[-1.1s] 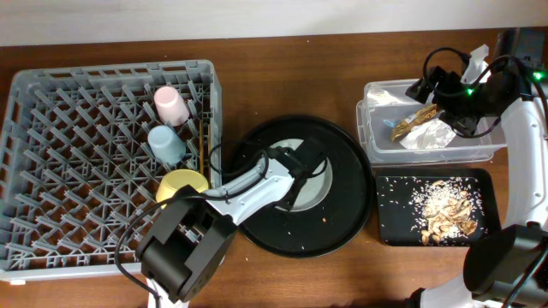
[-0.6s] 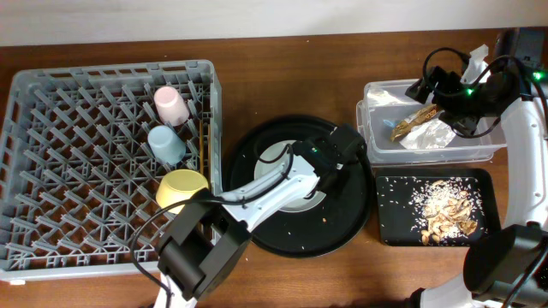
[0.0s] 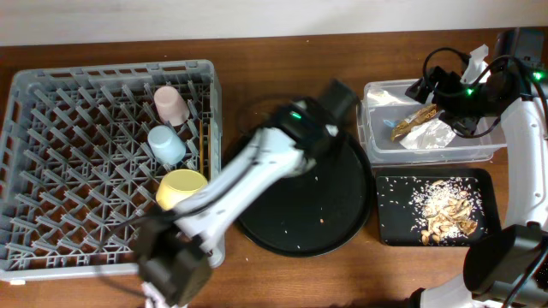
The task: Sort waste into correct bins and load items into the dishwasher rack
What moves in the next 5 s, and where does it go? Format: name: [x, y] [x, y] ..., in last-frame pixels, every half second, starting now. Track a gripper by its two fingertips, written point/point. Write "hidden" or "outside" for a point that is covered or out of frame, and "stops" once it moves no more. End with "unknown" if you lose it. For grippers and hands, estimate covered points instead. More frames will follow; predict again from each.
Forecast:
white plate: [295, 147] [196, 79] [206, 100] stops
robot's left gripper: [326, 155]/[326, 155] [188, 61]/[188, 61] [167, 93]/[184, 76] [126, 106]/[154, 87] [101, 118]/[138, 100] [100, 118]/[138, 99] [98, 116]/[136, 98] [138, 220]/[190, 226] [143, 195]/[189, 195] stops
robot's right gripper: [407, 92]/[438, 115] [407, 92]/[438, 115] [407, 92]/[438, 115] [407, 92]/[438, 115] [496, 202]/outside [374, 187]/[420, 178] [371, 192]/[416, 182] stops

